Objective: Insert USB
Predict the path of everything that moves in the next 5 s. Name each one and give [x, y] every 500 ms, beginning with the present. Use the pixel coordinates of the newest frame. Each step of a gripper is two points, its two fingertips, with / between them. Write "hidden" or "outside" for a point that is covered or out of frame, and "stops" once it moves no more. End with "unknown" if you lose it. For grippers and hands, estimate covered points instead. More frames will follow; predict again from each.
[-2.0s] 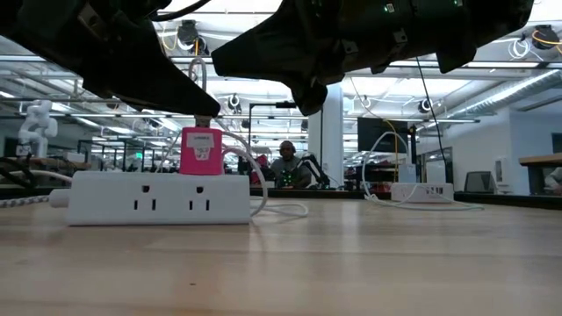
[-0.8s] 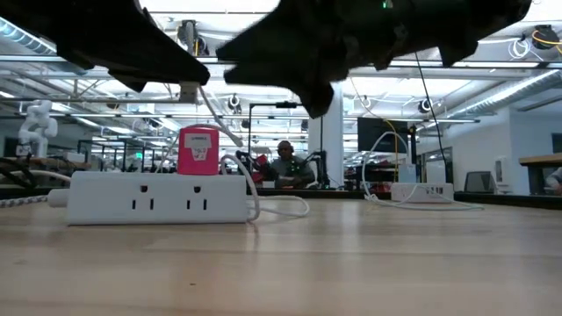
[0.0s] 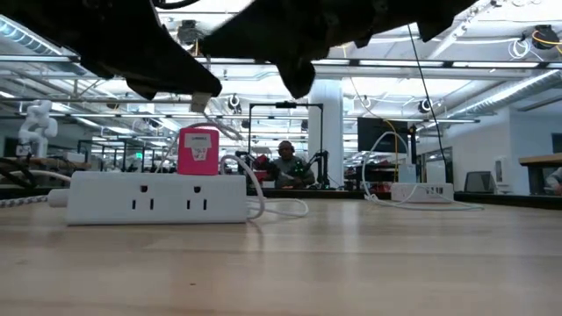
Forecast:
white USB cable: [241, 160] [281, 169] [379, 186] [430, 191] [423, 188] [419, 185] [418, 184] [395, 171] [356, 149] [332, 139] [324, 138]
robot's left gripper: [219, 86]/[218, 83] [224, 87]/[223, 83] [226, 91]/[225, 87] [224, 96]/[223, 93] [218, 106]/[217, 104] [208, 121]/[206, 119] [208, 121]/[206, 119] [214, 116]/[214, 115] [239, 99]/[242, 96] [261, 71]/[271, 52] [268, 70]/[280, 52]
robot's right gripper: [201, 42]/[202, 46] [315, 87]/[315, 88] [416, 170]/[416, 170] [442, 199]/[439, 194] [455, 143]/[440, 149] [404, 111]/[393, 119] [387, 132]/[378, 136] [375, 127]/[375, 127] [324, 37]/[324, 37] outside outside

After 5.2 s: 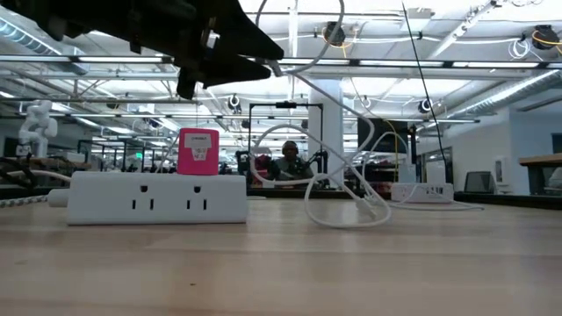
white USB cable: [321, 137] [321, 137] [306, 144] [292, 149] [279, 154] [268, 158] [268, 159] [267, 159] stops
robot's left gripper: [269, 73]/[282, 55] [270, 64]/[271, 62] [251, 70]/[252, 68] [215, 106]/[216, 105] [207, 121]/[208, 120] [207, 120]/[208, 119] [208, 125]/[208, 124] [210, 128]/[211, 127] [202, 141]/[202, 140] [202, 147]/[202, 144] [208, 129]/[208, 122]
robot's right gripper: outside outside outside/[330, 1] [343, 4]/[345, 16] stops

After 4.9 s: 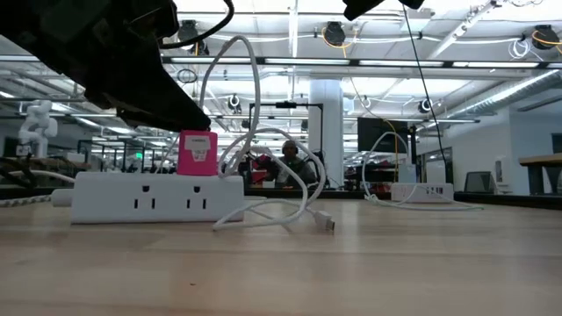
white USB cable: [263, 159] [262, 159] [263, 157] [262, 157] [260, 156] [256, 154] [256, 154] [256, 154] [256, 154] [252, 154] [250, 154]
pink USB charger: [198, 153] [198, 153] [197, 153] [196, 153] [191, 151] [183, 150] [182, 149] [182, 149] [181, 149] [176, 149] [174, 149]
white power strip: [157, 198] [157, 198] [155, 198] [155, 198] [148, 198] [137, 199] [134, 199] [134, 199] [133, 199] [128, 199] [125, 200]
robot's left gripper: [208, 133]/[208, 127] [212, 113]/[213, 105] [213, 108]/[214, 106] [211, 121]/[211, 121] [199, 134]/[199, 134] [191, 141]/[191, 141] [187, 144]/[187, 144] [188, 145]/[188, 145] [189, 145]/[188, 144] [188, 132]/[183, 124] [175, 49]/[167, 33]

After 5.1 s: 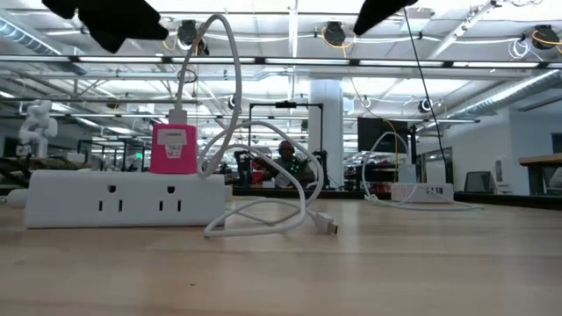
robot's left gripper: [170, 41]/[161, 25] [194, 53]/[194, 53] [174, 39]/[174, 39] [176, 69]/[176, 69] [153, 96]/[153, 96] [137, 107]/[137, 107] [150, 81]/[150, 81] [156, 96]/[156, 96] [157, 103]/[157, 103] stops
robot's right gripper: [353, 24]/[351, 29] [354, 68]/[354, 68] [392, 44]/[392, 44] [429, 54]/[429, 54] [433, 77]/[433, 77] [431, 81]/[431, 81] [430, 89]/[430, 89] [428, 101]/[428, 101] [423, 109]/[423, 109] stops

